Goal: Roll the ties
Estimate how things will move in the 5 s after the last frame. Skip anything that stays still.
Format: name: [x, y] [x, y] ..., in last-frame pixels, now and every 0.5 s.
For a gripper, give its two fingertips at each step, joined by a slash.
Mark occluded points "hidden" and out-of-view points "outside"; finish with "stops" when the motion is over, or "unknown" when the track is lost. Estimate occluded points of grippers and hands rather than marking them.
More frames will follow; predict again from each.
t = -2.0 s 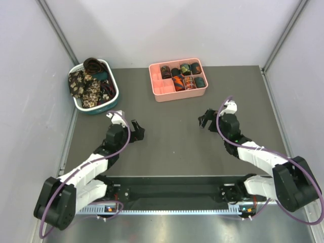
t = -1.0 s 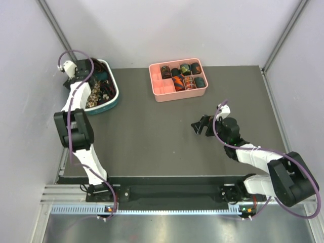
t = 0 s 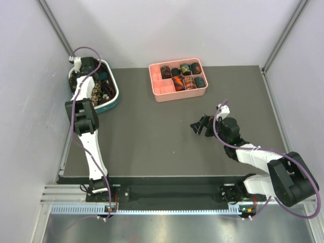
dark floral tie: [76, 81] [98, 72] [147, 81] [187, 117] [179, 128] [169, 128] [168, 128] [169, 126] [169, 125] [169, 124] [163, 128]
robot's left gripper: [77, 88]/[77, 88] [95, 85]/[95, 85] [137, 84]/[137, 84] [187, 126]/[187, 126] [180, 134]/[182, 132] [154, 125]/[163, 117] [133, 127]/[147, 120] [130, 124]/[145, 117] [139, 114]/[156, 110] [155, 119]/[171, 119] [157, 126]/[166, 126]
robot's right gripper: [191, 124]/[204, 124] [192, 125]/[205, 125] [193, 125]/[206, 125] [205, 117]/[220, 120] [214, 116]/[230, 121] [197, 124]/[211, 124] [161, 141]/[173, 133] [159, 146]/[172, 139] [177, 144]/[177, 144] [185, 143]/[185, 143] [191, 141]/[191, 141]

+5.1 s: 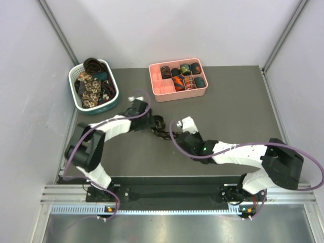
dark floral tie: [161, 129] [164, 129] [175, 125] [185, 120] [186, 119] [187, 121] [188, 124] [190, 125] [193, 124] [194, 122] [194, 120]
robot's left gripper: [144, 128]/[155, 125] [127, 133]/[137, 126] [122, 134]/[133, 127] [130, 116]/[144, 111] [132, 116]/[146, 111] [129, 116]/[144, 111] [127, 119]/[142, 115] [133, 120]/[147, 118] [143, 121]/[156, 119] [143, 129]/[149, 128] [114, 138]/[124, 131]
robot's right gripper: [195, 137]/[195, 137] [216, 114]/[216, 114] [220, 100]/[237, 102] [213, 100]/[230, 106] [206, 97]/[217, 110] [214, 108]/[221, 120] [219, 114]/[219, 114] [217, 92]/[217, 92] [218, 97]/[218, 97] [220, 99]/[220, 99] [226, 101]/[226, 101]

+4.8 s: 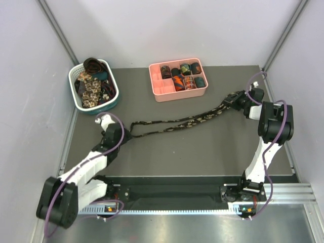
dark floral tie: [194, 120] [195, 120] [195, 120] [192, 118] [191, 112] [199, 108] [207, 110] [209, 110] [210, 109] [210, 109] [207, 110]
robot's left gripper: [119, 138]/[128, 132] [117, 130]/[131, 123] [126, 131]/[138, 127] [123, 134]/[123, 134] [124, 124]/[124, 124] [144, 135]/[144, 135] [162, 146]/[162, 146] [163, 148]/[164, 148] [163, 147]/[164, 147] [163, 146]/[164, 146] [161, 143]/[161, 144]
robot's right gripper: [225, 100]/[225, 100] [226, 101]/[226, 101] [226, 101]/[226, 101] [226, 101]/[226, 101] [225, 94]/[225, 94] [227, 87]/[227, 87] [233, 82]/[234, 85] [239, 79]/[245, 89] [245, 84]/[250, 91] [230, 83]/[234, 88] [226, 85]/[229, 90]

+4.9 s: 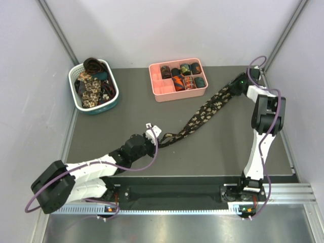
dark floral tie: [208, 110] [206, 111] [196, 120] [191, 124] [188, 127] [186, 129] [186, 129] [186, 129] [188, 127] [190, 124] [196, 118]
robot's left gripper: [161, 143]/[161, 144] [160, 143]/[161, 144] [151, 136]/[155, 138] [145, 136]/[152, 139] [129, 133]/[146, 133] [128, 139]/[144, 137] [131, 148]/[147, 143] [135, 156]/[148, 151] [139, 157]/[140, 156] [140, 158]/[140, 158] [145, 153]/[145, 153]
robot's right gripper: [226, 86]/[230, 90] [223, 86]/[223, 86] [220, 92]/[220, 92] [218, 98]/[218, 98] [210, 101]/[217, 107] [217, 98]/[225, 104] [219, 102]/[226, 108] [218, 102]/[225, 108] [215, 102]/[222, 107] [218, 102]/[219, 104] [220, 98]/[220, 98]

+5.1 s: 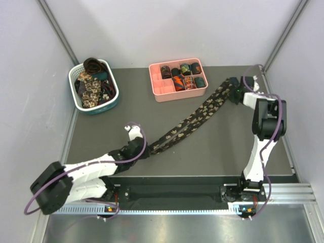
dark floral tie: [198, 116] [219, 108] [215, 111] [213, 112] [211, 112] [209, 112] [208, 112] [205, 117] [201, 119] stops
robot's left gripper: [148, 149]/[148, 149] [164, 122]/[164, 122] [161, 133]/[162, 133] [158, 135]/[159, 135] [156, 134]/[158, 134] [154, 132]/[156, 133] [151, 130]/[153, 130] [148, 133]/[150, 133] [142, 136]/[144, 135] [139, 140]/[141, 140] [138, 140]/[140, 139]
robot's right gripper: [228, 98]/[228, 98] [247, 95]/[248, 98] [242, 96]/[249, 105] [223, 96]/[232, 103] [221, 97]/[227, 102] [221, 99]/[221, 99] [224, 99]/[224, 99] [226, 105]/[226, 105] [223, 109]/[227, 112] [225, 104]/[230, 109] [231, 101]/[233, 104]

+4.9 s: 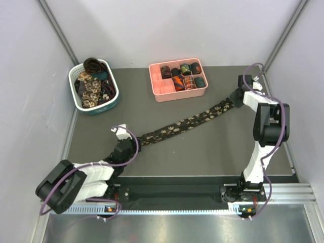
dark floral tie: [200, 118] [200, 116] [202, 109] [206, 103] stops
robot's left gripper: [138, 140]/[140, 140] [137, 139]/[139, 139] [140, 133]/[142, 133] [147, 125]/[149, 125] [136, 122]/[148, 119] [132, 121]/[147, 115] [138, 123]/[153, 120] [142, 125]/[153, 123] [147, 127]/[151, 126] [147, 126]/[151, 126] [140, 122]/[153, 120]
robot's right gripper: [231, 100]/[234, 104] [232, 102]/[232, 102] [235, 96]/[235, 96] [241, 88]/[242, 90] [241, 86]/[249, 99] [205, 100]/[218, 110] [179, 103]/[191, 113] [175, 107]/[185, 119] [174, 109]/[181, 119] [179, 117]/[181, 120] [183, 118]/[191, 124]

